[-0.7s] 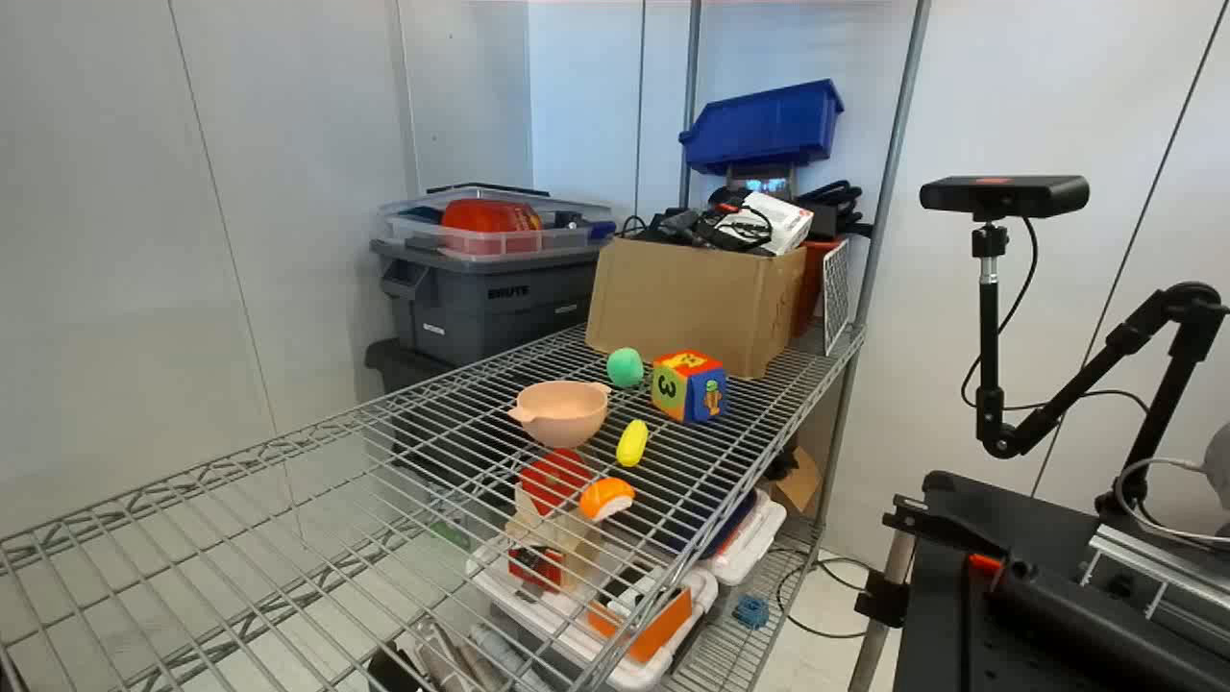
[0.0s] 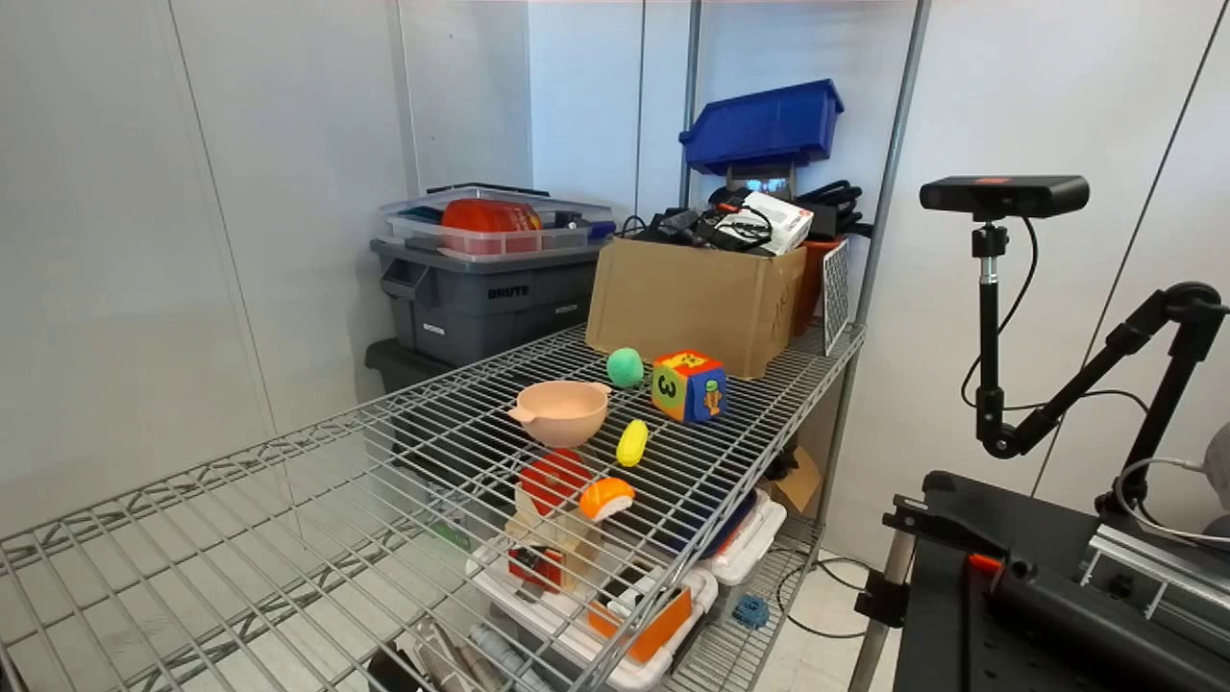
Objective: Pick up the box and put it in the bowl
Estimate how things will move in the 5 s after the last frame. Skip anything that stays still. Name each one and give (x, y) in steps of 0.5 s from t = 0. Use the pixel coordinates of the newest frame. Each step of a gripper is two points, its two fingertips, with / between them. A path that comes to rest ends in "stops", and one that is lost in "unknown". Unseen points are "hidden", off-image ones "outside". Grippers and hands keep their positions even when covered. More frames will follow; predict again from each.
gripper: outside (1019, 143)/(923, 132) (940, 241)/(853, 220) (791, 199)/(728, 166) (733, 307)/(674, 288) (710, 370)/(653, 357) (715, 382)/(660, 374) (734, 362)/(680, 358) (733, 368)/(680, 366) (714, 367)/(676, 364) (698, 365)/(687, 365)

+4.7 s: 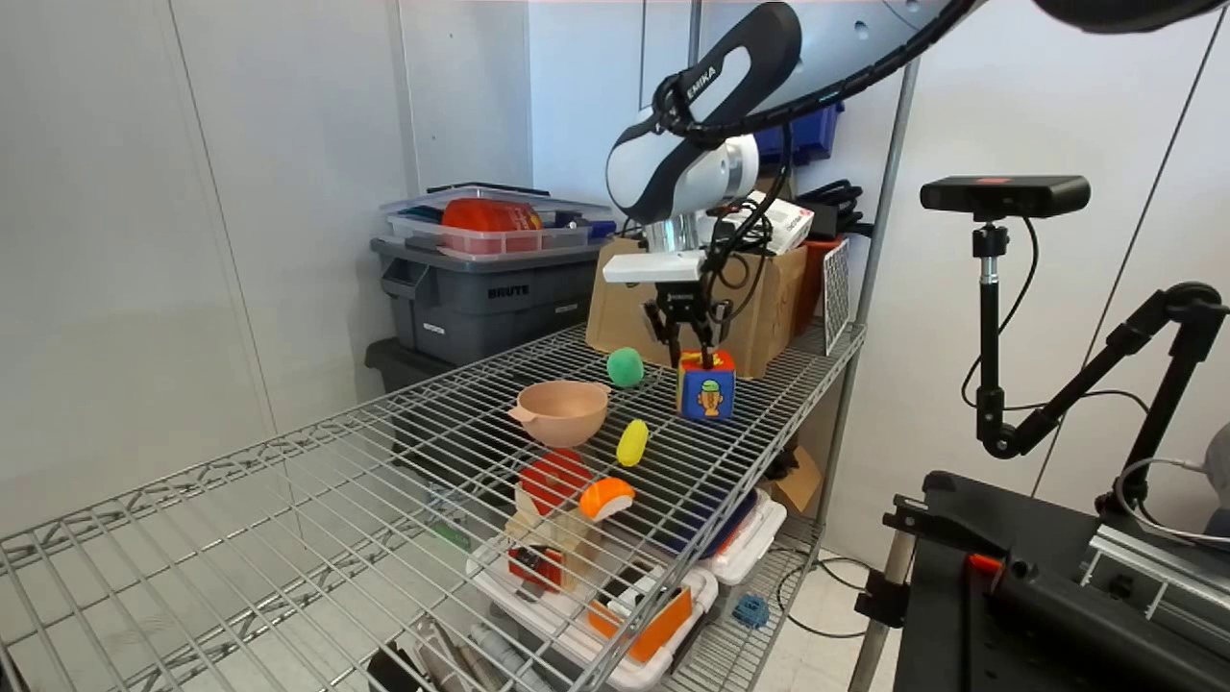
colorful soft cube: (705, 384) (687, 360) (670, 335) (647, 311) (603, 293) (584, 312) (573, 340) (560, 344) (564, 355) (569, 366) (566, 381)
gripper: (709, 367)/(679, 366) (692, 363)/(690, 363) (668, 349)/(667, 349) (637, 268)/(634, 268) (569, 222)/(567, 222) (578, 280)/(575, 281) (560, 316)/(558, 316) (547, 317)/(545, 317) (552, 339)/(550, 339) (559, 335)/(557, 335) (580, 333)/(543, 337)

